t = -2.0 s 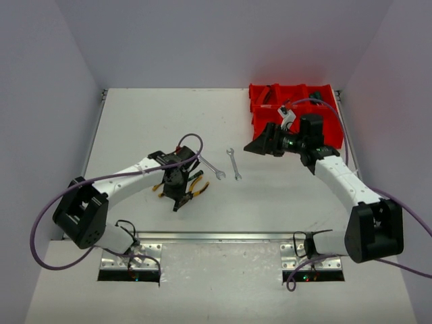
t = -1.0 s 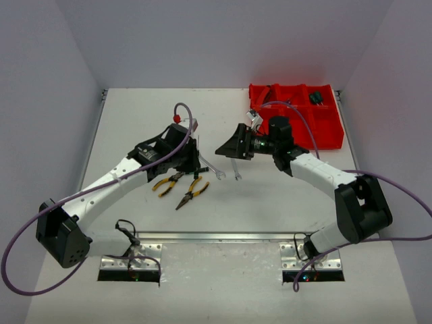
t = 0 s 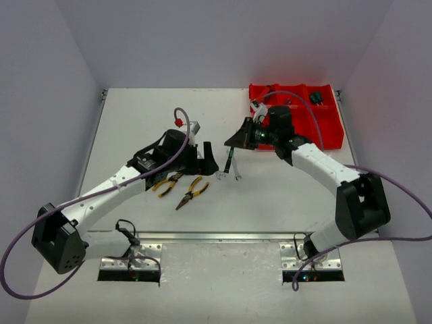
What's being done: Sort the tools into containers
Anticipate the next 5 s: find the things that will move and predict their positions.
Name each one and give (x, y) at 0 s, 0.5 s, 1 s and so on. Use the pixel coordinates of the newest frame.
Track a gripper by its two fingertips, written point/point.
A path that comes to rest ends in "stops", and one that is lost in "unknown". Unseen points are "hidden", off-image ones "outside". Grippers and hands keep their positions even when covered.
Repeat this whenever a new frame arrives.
green and black screwdriver: (231, 155) (273, 117) (267, 128) (265, 132) stops
green and black screwdriver: (194, 171) (194, 171) (194, 171) (194, 171) (194, 171) (194, 171) (196, 170) (219, 168) (231, 173) (255, 146) (268, 132)
robot's left gripper: (196, 165)/(216, 168) (173, 170)/(196, 174) (167, 172)/(191, 174) (174, 169)/(197, 164) (182, 174)/(196, 161) (191, 175)/(196, 170) (193, 173)/(194, 172) (218, 165)/(219, 165) (235, 173)/(236, 174) (218, 161)/(236, 164) (175, 162)/(198, 165)
robot's right gripper: (227, 143)/(227, 143) (279, 104)/(279, 104) (263, 110)/(279, 117) (254, 107)/(274, 112) (256, 151)/(275, 154) (256, 152)/(274, 154) (252, 154)/(269, 156) (239, 155)/(248, 157) (230, 164)/(231, 164) (240, 150)/(240, 150) (281, 105)/(281, 105)

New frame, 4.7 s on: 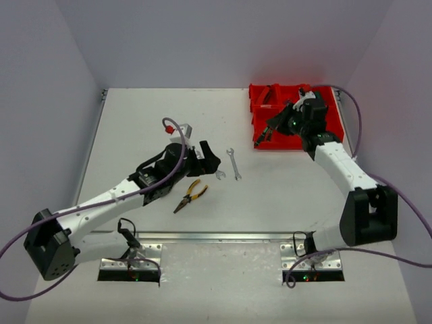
yellow-handled pliers: (190, 196) (190, 196) (190, 196) (190, 196) (190, 196) (192, 199) (194, 203) (195, 195) (202, 186) (211, 185) (213, 183)
robot's left gripper: (197, 161)/(218, 160) (162, 164)/(187, 166) (162, 167)/(187, 169) (181, 190)/(202, 193) (198, 189)/(209, 193) (204, 193)/(208, 195) (208, 192)/(208, 193) (206, 175)/(207, 175) (208, 162)/(209, 162) (222, 164)/(223, 164) (223, 163)/(224, 163)
robot's right gripper: (267, 122)/(267, 122) (277, 108)/(281, 109) (265, 103)/(284, 111) (247, 153)/(262, 156) (246, 165)/(260, 164) (247, 166)/(263, 166) (248, 167)/(264, 167) (245, 170)/(259, 169) (225, 187)/(231, 182) (211, 184)/(216, 180) (207, 184)/(208, 184)

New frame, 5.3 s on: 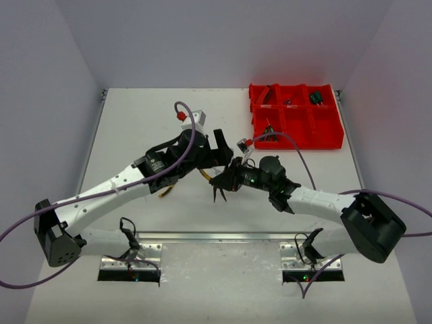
yellow-handled pliers: (215, 180) (277, 134) (299, 108) (298, 116) (296, 125) stops
robot's left gripper: (206, 153)/(230, 152) (152, 145)/(179, 139) (140, 170)/(167, 168) (142, 170)/(169, 168) (143, 171)/(170, 169) (155, 170)/(180, 167) (160, 167)/(184, 169) (159, 183)/(182, 181) (151, 180)/(163, 160) (156, 191)/(162, 173) (162, 183)/(162, 183)
robot's right gripper: (210, 180)/(211, 180) (275, 130)/(277, 131) (298, 107)/(300, 108) (297, 118)/(299, 118) (289, 117)/(305, 122) (284, 107)/(305, 115) (245, 166)/(262, 166) (250, 162)/(268, 159) stops

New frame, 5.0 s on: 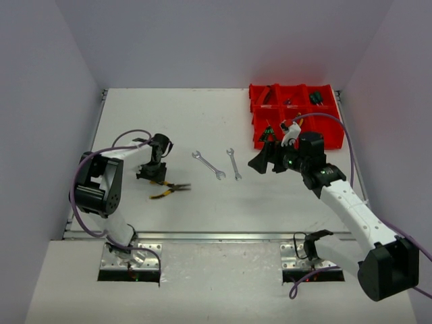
yellow-handled pliers: (169, 188) (176, 183) (208, 170) (228, 171) (240, 163) (260, 151) (291, 128) (308, 110) (302, 116) (300, 119) (298, 122)
robot's left gripper: (162, 183)/(162, 183) (171, 173)/(171, 172) (206, 156)/(207, 156) (233, 161)/(233, 161) (245, 151)/(246, 151) (235, 135)/(257, 139) (176, 130)/(202, 127) (152, 161)/(179, 162) (145, 168)/(172, 169) stops
robot's right gripper: (249, 162)/(266, 159) (243, 165)/(258, 162) (229, 173)/(238, 170) (229, 172)/(235, 169) (232, 172)/(232, 171) (238, 170)/(239, 170) (291, 130)/(293, 131) (303, 116)/(305, 116) (299, 125)/(300, 126) (295, 125)/(300, 127) (290, 119)/(304, 124)

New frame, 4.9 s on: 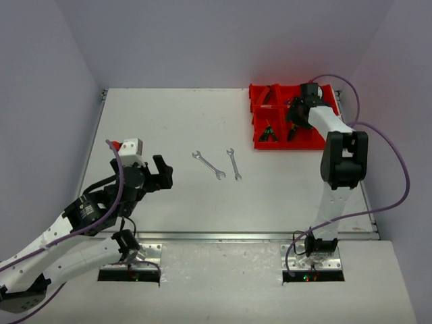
smaller silver wrench: (234, 164) (234, 164) (234, 164) (234, 164) (233, 165) (233, 166) (239, 167) (302, 132) (337, 116) (330, 123) (326, 126)
robot's left gripper: (145, 168)/(172, 169) (152, 170)/(178, 165) (183, 158)/(206, 148) (148, 152)/(174, 144) (135, 165)/(162, 162) (136, 165)/(163, 162) (136, 165)/(163, 163) (136, 165)/(163, 162) (140, 166)/(167, 164) stops
robot's right gripper: (290, 121)/(302, 125) (294, 115)/(294, 115) (258, 145)/(278, 146) (223, 160)/(238, 156) (228, 164)/(236, 161) (233, 164)/(233, 164) (239, 164)/(239, 164) (288, 124)/(288, 124) (343, 114)/(343, 114) (334, 119)/(334, 119) (326, 110)/(340, 117)

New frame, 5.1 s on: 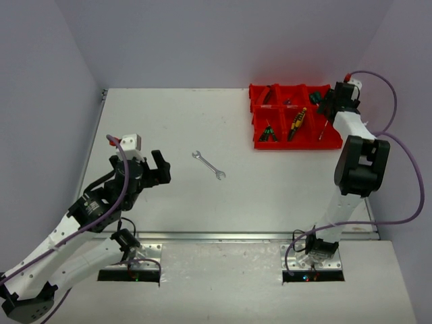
larger silver wrench: (209, 165) (209, 165) (209, 165) (209, 165) (209, 165) (208, 168) (211, 172) (231, 175) (236, 178) (238, 176) (287, 139)
robot's left gripper: (142, 166)/(169, 165) (148, 167)/(174, 165) (192, 154)/(212, 141) (196, 165)/(212, 154) (199, 170)/(211, 162) (205, 166)/(206, 166) (207, 167)/(208, 167) (230, 171)/(231, 172) (236, 175)/(237, 175) (228, 169)/(243, 174) (180, 155)/(205, 154)
robot's right gripper: (325, 110)/(341, 117) (280, 119)/(304, 123) (274, 157)/(297, 158) (277, 163)/(301, 166) (277, 163)/(301, 166) (277, 162)/(301, 165) (255, 166)/(275, 167) (234, 164)/(244, 167) (232, 167)/(236, 168) (234, 167)/(234, 167) (277, 133)/(277, 133)

